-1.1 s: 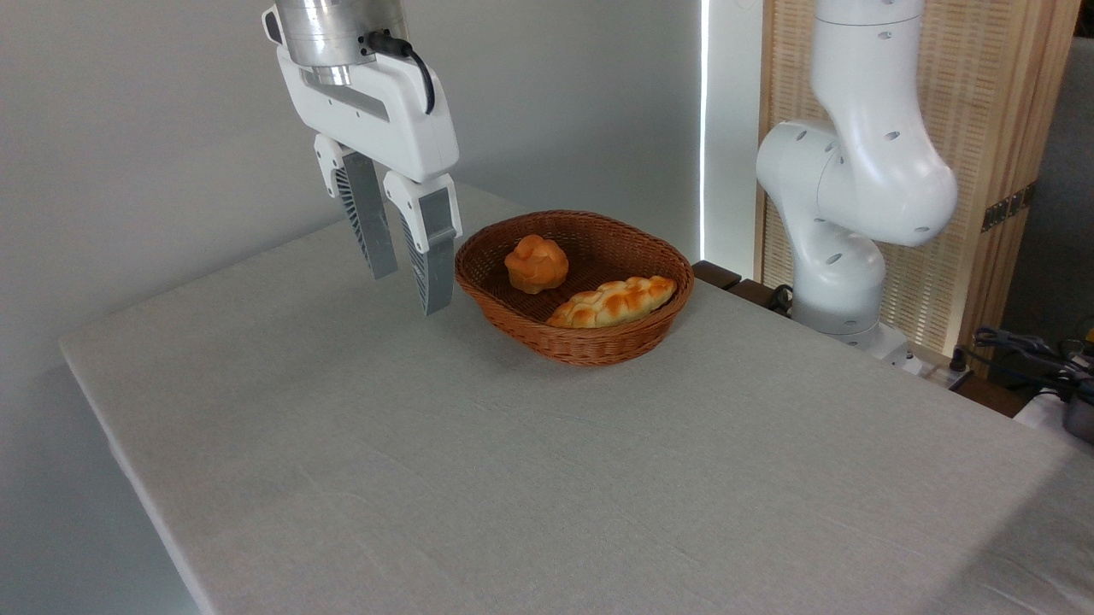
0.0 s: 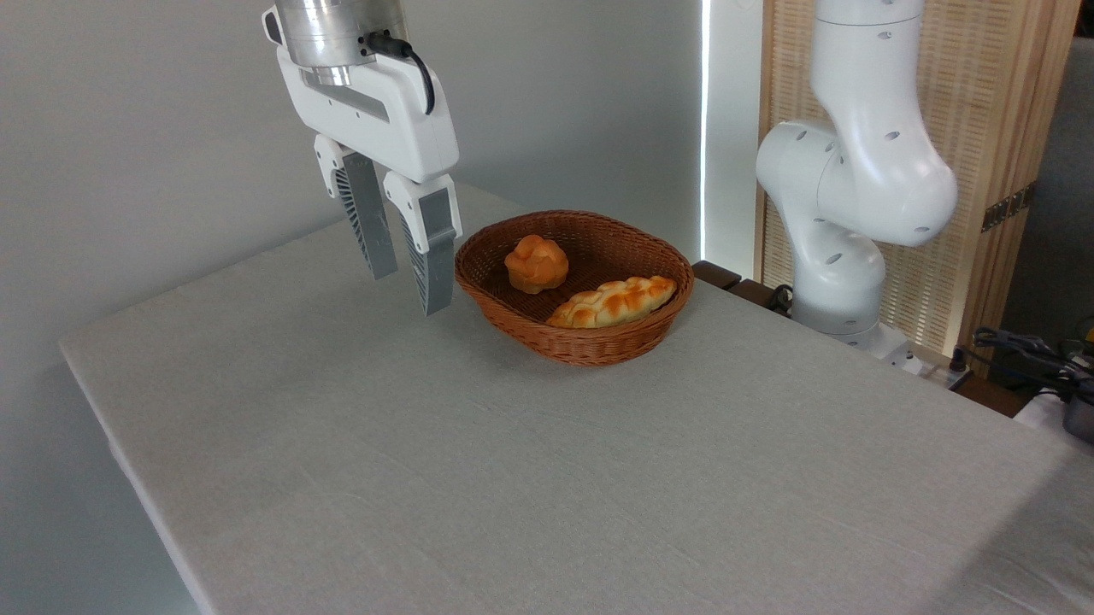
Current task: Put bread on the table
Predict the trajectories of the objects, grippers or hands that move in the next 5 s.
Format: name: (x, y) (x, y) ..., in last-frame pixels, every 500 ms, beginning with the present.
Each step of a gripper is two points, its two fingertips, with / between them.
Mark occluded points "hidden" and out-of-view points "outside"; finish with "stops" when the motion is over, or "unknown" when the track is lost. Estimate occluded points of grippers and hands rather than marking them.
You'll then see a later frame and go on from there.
gripper: (436, 309)/(385, 273) (437, 310)/(385, 275) (438, 313)/(386, 277) (434, 304)/(385, 263) (446, 272)/(408, 231) (482, 266)/(455, 226) (520, 263)/(502, 228) (539, 270)/(524, 237) (543, 281)/(529, 249) (539, 278)/(533, 259) (538, 277)/(533, 261)

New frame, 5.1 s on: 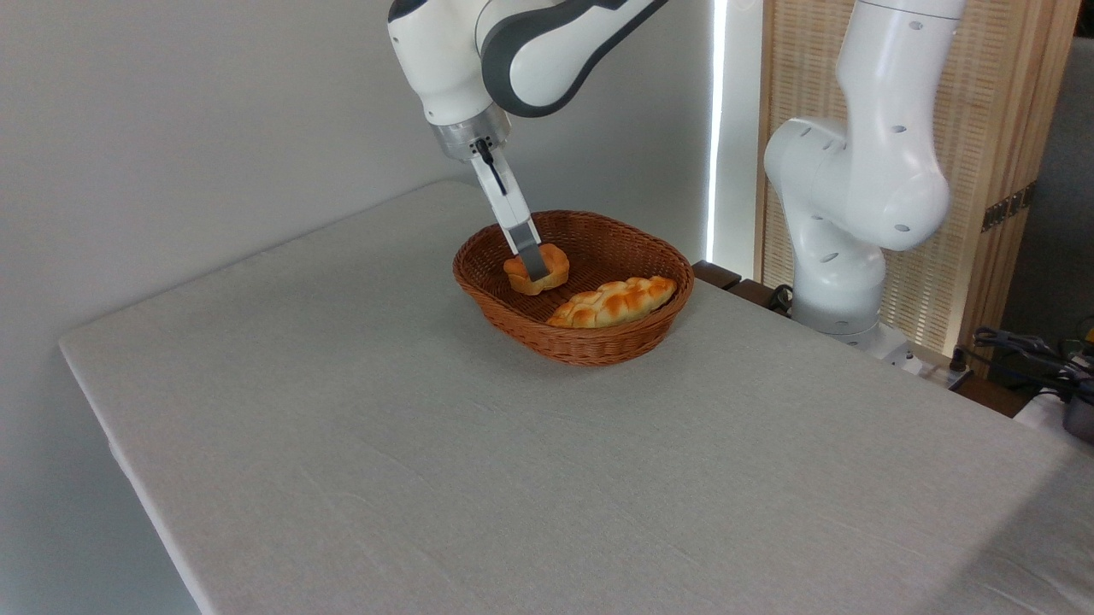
round bread roll: (537, 268) (511, 250) (485, 232) (460, 214) (420, 268) (380, 323) (390, 353) (401, 384) (405, 396) stops
gripper: (538, 277)/(533, 261) (513, 254)/(508, 241) (487, 231)/(482, 220) (462, 208)/(456, 200) (421, 263)/(416, 253) (381, 318)/(376, 306) (383, 321)/(365, 299) (384, 323)/(355, 292) (403, 309)/(358, 268) (430, 278)/(373, 236) (437, 292)/(377, 254)

